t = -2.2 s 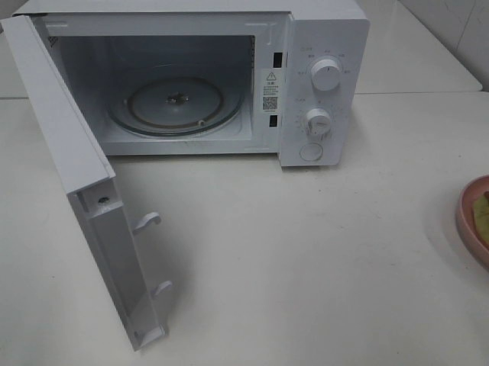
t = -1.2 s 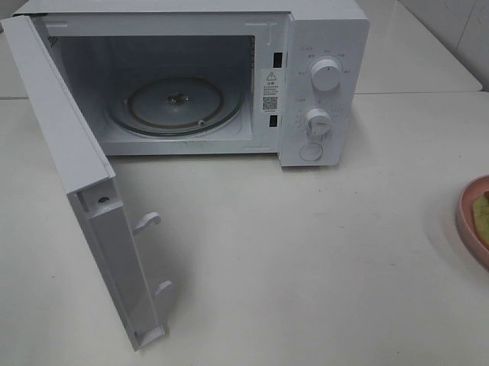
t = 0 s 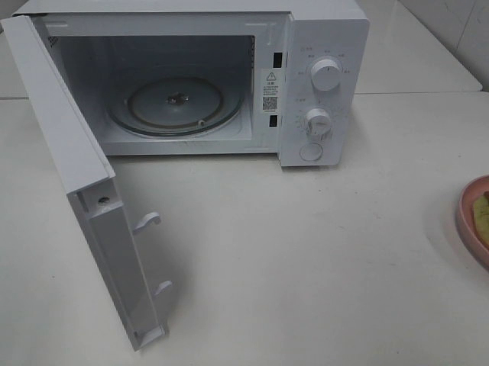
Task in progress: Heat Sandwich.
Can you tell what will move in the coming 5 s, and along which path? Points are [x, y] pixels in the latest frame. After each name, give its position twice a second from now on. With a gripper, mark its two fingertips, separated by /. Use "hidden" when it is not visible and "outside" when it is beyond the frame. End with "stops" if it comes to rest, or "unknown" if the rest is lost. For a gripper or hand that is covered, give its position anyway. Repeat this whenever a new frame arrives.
white microwave door: [83, 177] [83, 177] [83, 177] [83, 177] [83, 177] [83, 177] [83, 177] [94, 166] [123, 140] [152, 114] [159, 103]
black robot gripper: outside outside outside outside outside outside outside [49, 111]/[59, 150] [101, 97]/[110, 136] [152, 84]/[161, 122] [193, 75]/[204, 112]

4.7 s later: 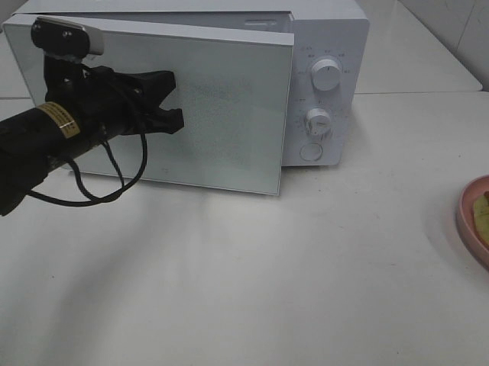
white microwave door: [159, 106] [159, 100] [159, 95] stops
black robot gripper: [173, 79]/[182, 117] [207, 73]/[219, 109] [236, 67]/[251, 101] [249, 65]/[265, 97] [247, 68]/[263, 98] [215, 74]/[232, 100] [167, 95]/[189, 111] [127, 133]/[170, 146] [103, 169]/[148, 198] [75, 191]/[66, 233] outside

